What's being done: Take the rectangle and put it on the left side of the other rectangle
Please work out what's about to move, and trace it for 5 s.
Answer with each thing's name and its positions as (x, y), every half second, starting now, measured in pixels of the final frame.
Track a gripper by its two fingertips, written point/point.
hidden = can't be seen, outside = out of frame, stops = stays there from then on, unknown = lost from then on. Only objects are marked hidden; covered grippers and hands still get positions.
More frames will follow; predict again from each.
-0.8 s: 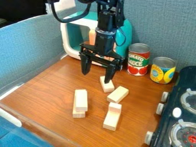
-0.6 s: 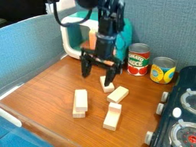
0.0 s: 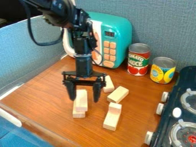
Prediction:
short rectangular wooden block: (81, 100) (81, 100) (81, 100) (81, 101) (80, 98) (79, 94) (78, 90) (71, 87) (61, 84) (54, 86) (56, 92)
black robot gripper: (73, 100)/(96, 102) (68, 99)/(91, 100) (69, 100)/(92, 100) (67, 105)/(90, 106) (67, 104)/(88, 105) (68, 101)/(87, 102) (69, 98)/(85, 99) (64, 95)/(79, 96) (54, 91)/(68, 93) (47, 93)/(61, 94) (48, 98)/(64, 100)

